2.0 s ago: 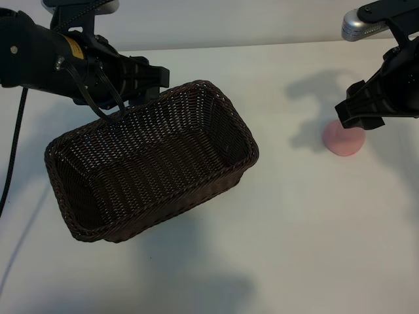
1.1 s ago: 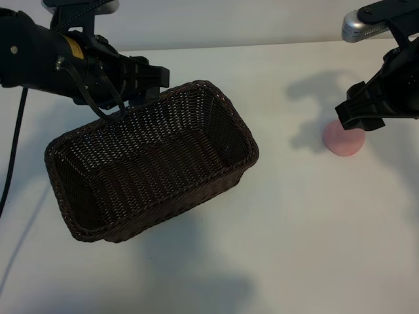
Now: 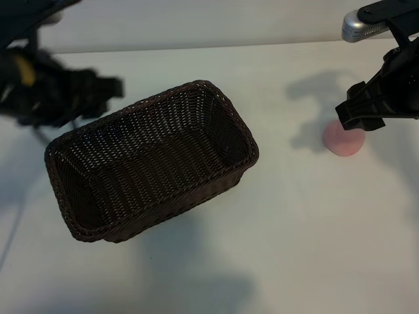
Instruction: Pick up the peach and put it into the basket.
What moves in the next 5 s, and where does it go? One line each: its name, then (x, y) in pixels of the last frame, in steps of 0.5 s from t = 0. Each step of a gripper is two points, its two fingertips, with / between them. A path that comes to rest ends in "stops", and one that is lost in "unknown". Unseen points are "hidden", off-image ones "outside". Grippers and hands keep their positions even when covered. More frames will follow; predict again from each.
dark brown wicker basket: (152, 162) (152, 162) (152, 162) (152, 162) (152, 162) (151, 162) (150, 162) (150, 162) (153, 159) (167, 157) (184, 158)
robot's left gripper: (70, 107)/(106, 103) (21, 180)/(57, 166) (17, 209)/(52, 193) (26, 206)/(59, 190) (44, 206)/(76, 192) (39, 203)/(70, 187) (49, 199)/(78, 185) (63, 200)/(87, 188) (72, 192)/(83, 187) (84, 184)/(92, 179) (105, 180)/(113, 176)

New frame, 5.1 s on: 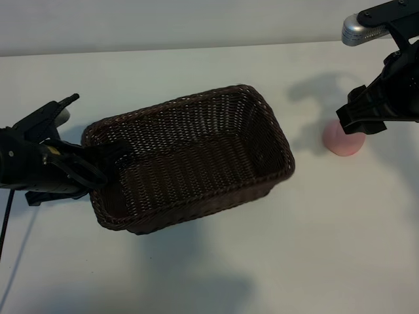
dark brown wicker basket: (188, 159) (204, 126) (217, 124) (225, 119) (224, 130) (227, 129) stops
robot's left gripper: (107, 179)/(115, 175) (118, 141)/(125, 138) (134, 126)/(142, 124) (149, 115)/(156, 113) (152, 123)/(159, 122) (153, 122)/(161, 120) (145, 124)/(171, 117) (121, 104)/(151, 99) (51, 55)/(90, 57) outside outside

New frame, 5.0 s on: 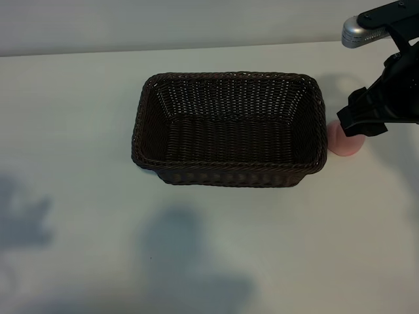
pink peach: (344, 137) (344, 137) (344, 137) (344, 137) (344, 137) (344, 137) (344, 137) (344, 137) (344, 137) (343, 138) (338, 128)
robot's right gripper: (347, 129)/(381, 118) (347, 129)/(381, 118) (347, 129)/(381, 118) (347, 129)/(381, 118) (347, 126)/(380, 118) (348, 123)/(381, 116) (351, 122)/(383, 118) (346, 133)/(377, 128) (339, 140)/(369, 136) (347, 147)/(354, 147) (350, 143)/(352, 142)

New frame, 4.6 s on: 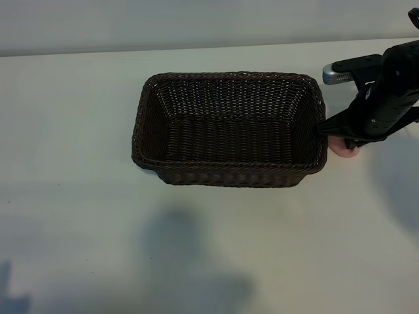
pink peach: (343, 138) (336, 124) (328, 110) (321, 96) (272, 110) (246, 128) (246, 141) (247, 147) stops
robot's right gripper: (350, 147)/(352, 147) (352, 133)/(354, 132) (366, 86)/(368, 86) (334, 97)/(337, 96) (262, 113)/(264, 112) (249, 137)/(251, 136) (239, 146)/(258, 137) (227, 110)/(257, 96) (290, 65)/(321, 57) outside outside

